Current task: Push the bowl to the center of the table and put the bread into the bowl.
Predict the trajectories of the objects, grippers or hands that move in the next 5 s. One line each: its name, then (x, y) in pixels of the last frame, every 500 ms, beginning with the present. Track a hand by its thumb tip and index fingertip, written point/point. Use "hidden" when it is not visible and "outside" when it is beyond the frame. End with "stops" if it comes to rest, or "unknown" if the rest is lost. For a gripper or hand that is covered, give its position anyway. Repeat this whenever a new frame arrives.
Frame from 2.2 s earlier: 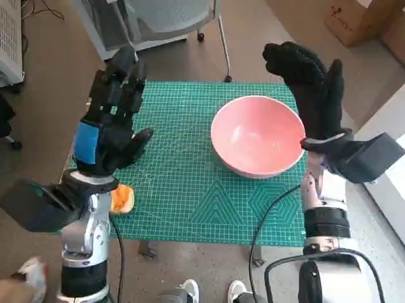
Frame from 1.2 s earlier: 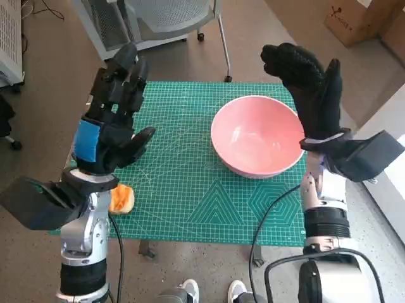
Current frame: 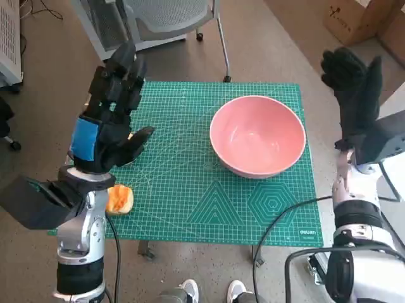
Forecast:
pink bowl: (258, 137) (258, 137) (256, 137) (228, 139) (209, 144) (204, 147) stops
hand on the left: (153, 129)/(130, 43) (150, 129)/(127, 44) (146, 133)/(122, 51) (138, 140)/(114, 60) (128, 146)/(100, 65) (123, 148)/(93, 69) (122, 150)/(91, 69) (119, 166)/(94, 76) (109, 203)/(107, 115) (100, 233)/(120, 159) (105, 229)/(122, 165)
hand on the right: (378, 57)/(339, 49) (360, 71)/(327, 69) (332, 83)/(301, 83) (301, 88)/(271, 89) (280, 84)/(250, 86) (277, 72)/(245, 73) (300, 50)/(258, 44) (322, 37)/(271, 23) (321, 40)/(269, 25) (318, 45)/(267, 32) (317, 47)/(266, 34)

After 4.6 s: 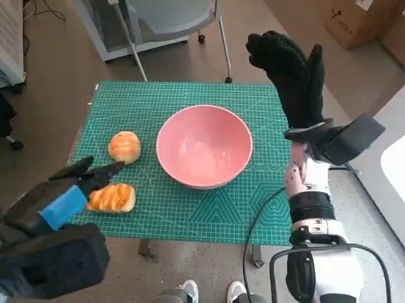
long striped bread: (108, 198) (108, 198) (108, 198) (108, 198) (108, 198) hidden hidden (99, 164) (120, 145) (163, 121) (195, 118)
hand on the left: (101, 235)/(123, 164) (106, 228)/(121, 165) (109, 223)/(120, 165) (112, 220)/(120, 168) (114, 217)/(123, 177) (114, 215)/(123, 181) (113, 210)/(122, 179) (107, 193)/(119, 152) (122, 167)/(140, 122) (164, 143)/(185, 102) (197, 138)/(217, 103)
hand on the right: (318, 45)/(268, 32) (316, 47)/(266, 35) (315, 48)/(265, 37) (318, 49)/(268, 37) (322, 49)/(271, 37) (323, 48)/(272, 36) (323, 48)/(273, 36) (324, 48)/(273, 37) (324, 49)/(272, 38) (324, 51)/(272, 40) (328, 55)/(277, 43)

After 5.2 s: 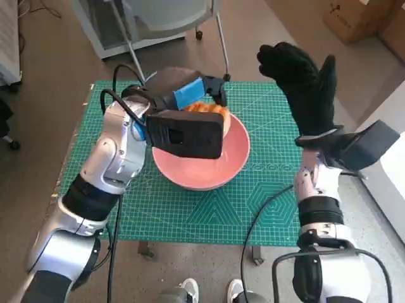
long striped bread: (202, 118) (204, 129) (201, 144) (202, 152) stops
hand on the left: (204, 138)/(223, 104) (206, 143)/(225, 111) (199, 145)/(222, 92) (151, 138)/(167, 66) (99, 147)/(103, 69) (87, 160)/(90, 86) (100, 162)/(105, 97) (112, 161)/(119, 103) (116, 164)/(128, 114) (120, 170)/(133, 127) (120, 170)/(133, 128)
hand on the right: (331, 56)/(280, 44) (335, 60)/(284, 45) (332, 61)/(281, 47) (330, 60)/(280, 46) (330, 61)/(280, 48) (327, 60)/(278, 49) (325, 60)/(277, 49) (328, 60)/(279, 50) (337, 59)/(286, 48) (340, 59)/(289, 46) (341, 58)/(290, 46)

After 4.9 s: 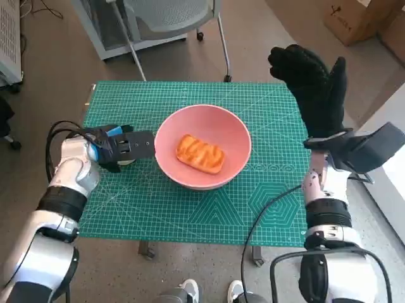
round bread bun: (124, 148) (124, 148) (123, 145) (122, 122) (139, 96) (185, 107) (207, 119) (213, 127) (228, 138) (215, 134) (215, 134)
hand on the left: (120, 171)/(133, 128) (121, 165)/(134, 129) (121, 162)/(135, 130) (120, 138)/(134, 106) (132, 114)/(150, 74) (174, 123)/(199, 86) (196, 134)/(223, 100) (203, 145)/(229, 104) (207, 150)/(219, 88) (185, 126)/(170, 58) (149, 135)/(124, 49)

